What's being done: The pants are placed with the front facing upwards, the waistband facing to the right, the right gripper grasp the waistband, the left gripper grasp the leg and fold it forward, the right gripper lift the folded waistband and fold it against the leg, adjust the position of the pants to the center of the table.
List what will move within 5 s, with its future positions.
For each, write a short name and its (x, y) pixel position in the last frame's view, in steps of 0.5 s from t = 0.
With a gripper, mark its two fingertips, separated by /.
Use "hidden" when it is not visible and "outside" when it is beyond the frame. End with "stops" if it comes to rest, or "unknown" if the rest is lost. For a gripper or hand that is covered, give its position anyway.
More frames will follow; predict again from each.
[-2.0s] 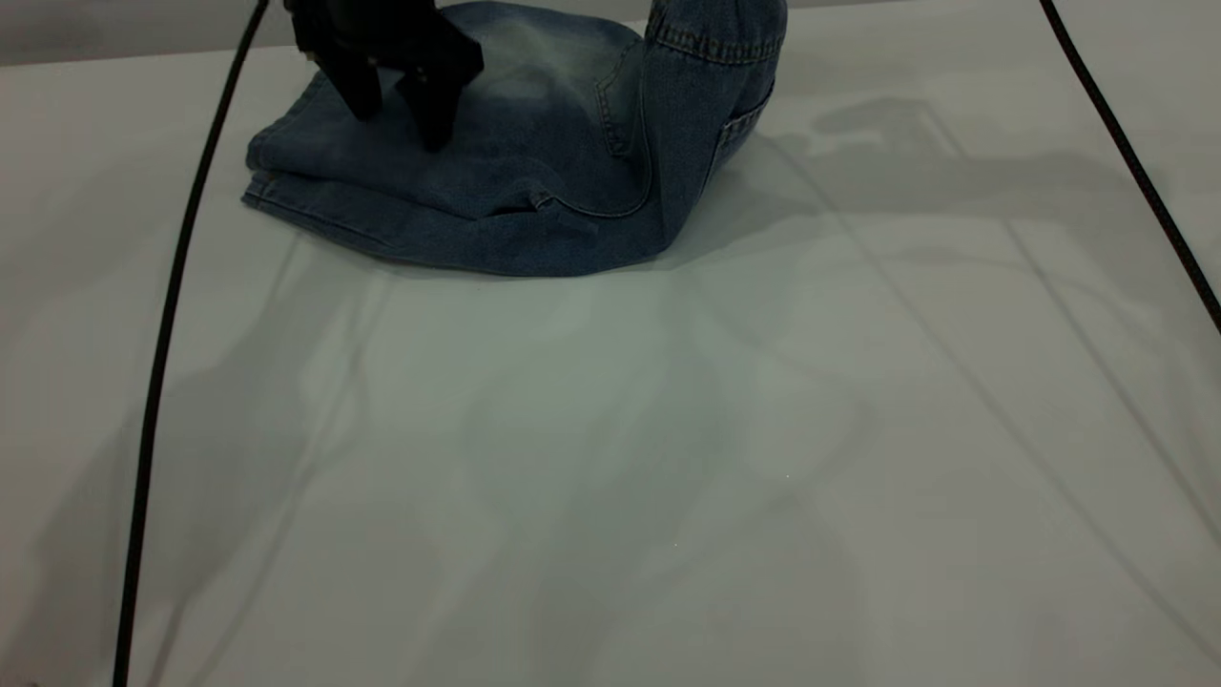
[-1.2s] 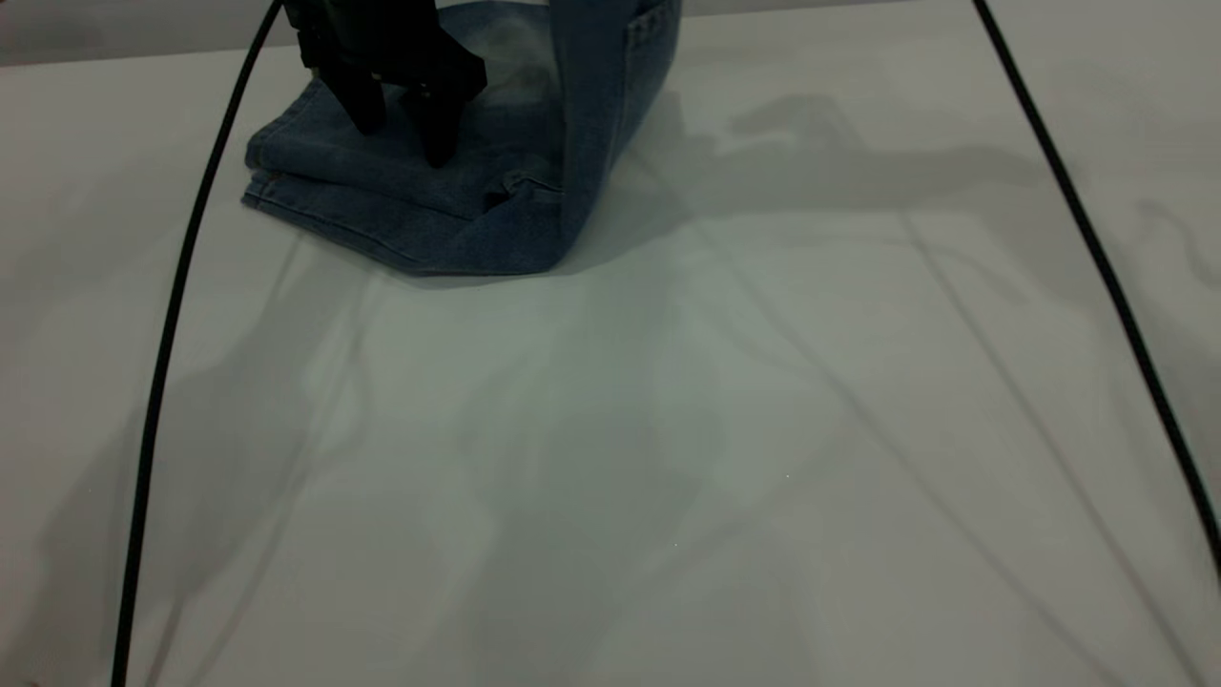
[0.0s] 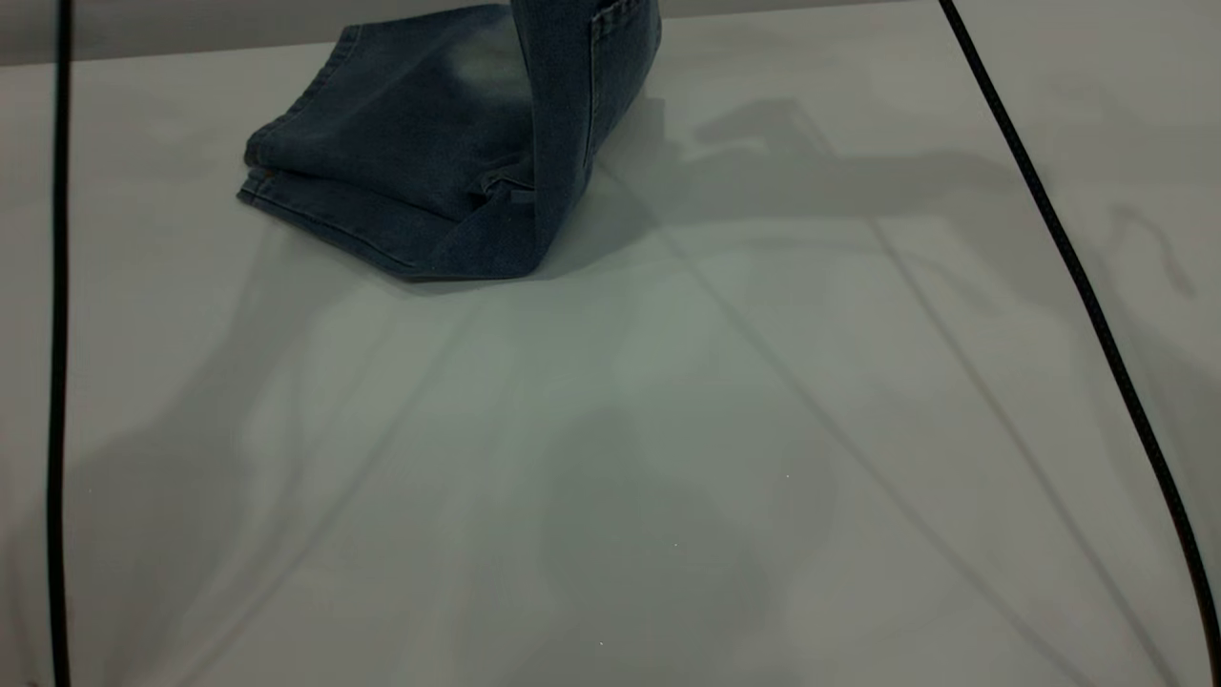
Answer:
blue denim pants: (465, 132) (464, 134) (468, 138) (454, 141) (440, 144) (419, 150) (416, 151) (416, 151) (417, 151) (462, 165) (564, 196)
robot's left gripper: outside outside outside outside outside outside outside outside (395, 115)/(453, 132) (423, 179)/(479, 198) (542, 212)/(597, 237)
robot's right gripper: outside outside outside outside/(358, 3) outside/(353, 9) outside outside outside outside stops

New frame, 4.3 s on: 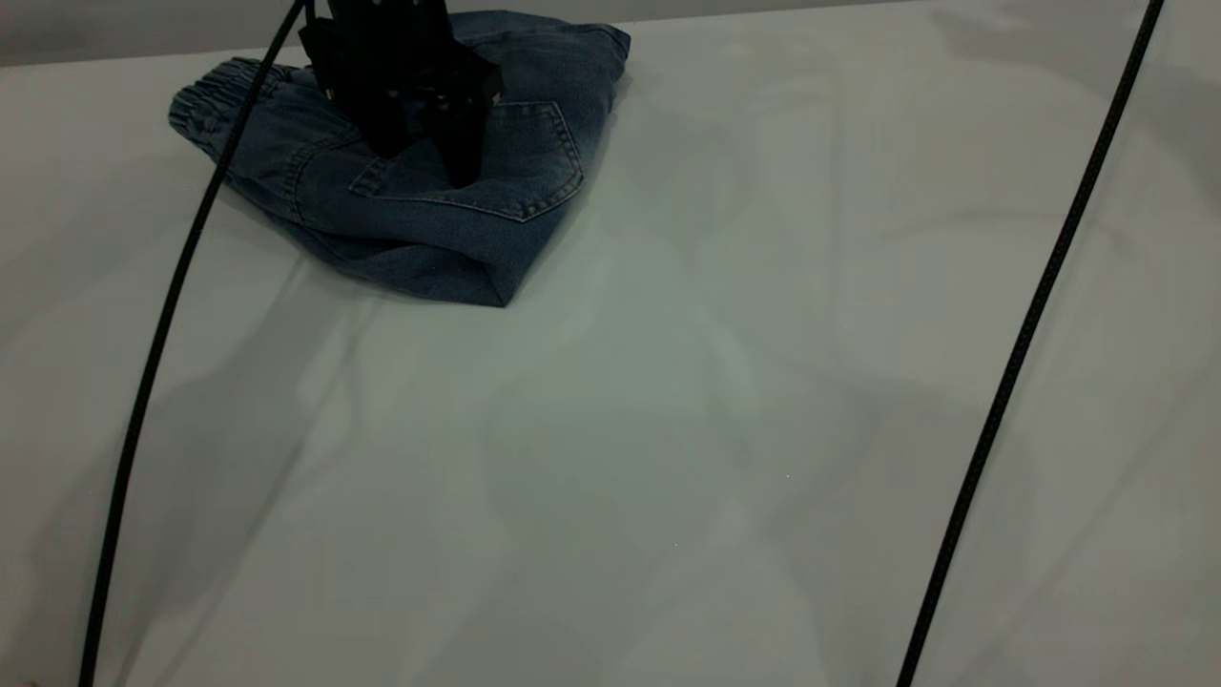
blue denim pants: (418, 151) (519, 182) (621, 213) (703, 239) (707, 244) (708, 255) (702, 271) stops
robot's left gripper: (402, 170)/(458, 187) (483, 197)/(538, 218) (624, 239)/(680, 270) (697, 271)/(757, 307) (712, 284)/(784, 308) (705, 294)/(791, 295) (751, 148)/(838, 155) (701, 39)/(736, 93) (695, 150)/(719, 203) (699, 183)/(738, 229) (684, 193)/(747, 222)

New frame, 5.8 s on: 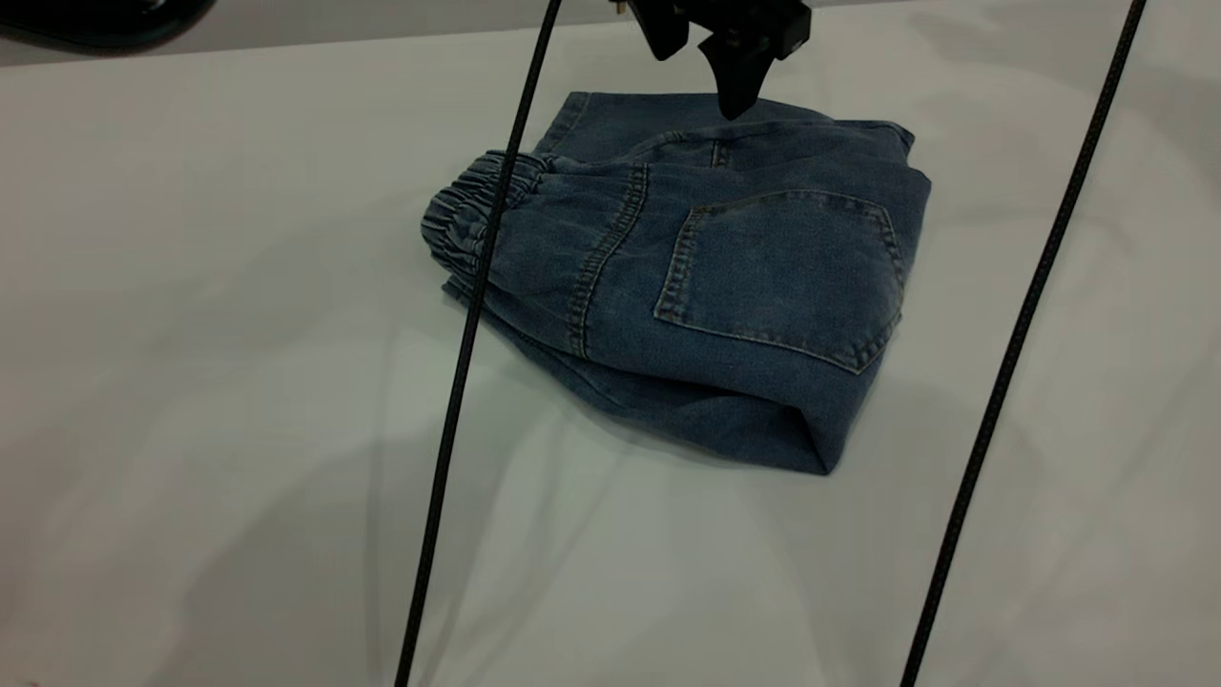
robot's left gripper: (675, 63)/(730, 105) (696, 73)/(746, 118) (716, 70)/(773, 113) (614, 233)/(655, 285) (614, 287)/(666, 332) (616, 308)/(695, 332) (635, 242)/(717, 264) outside outside outside outside

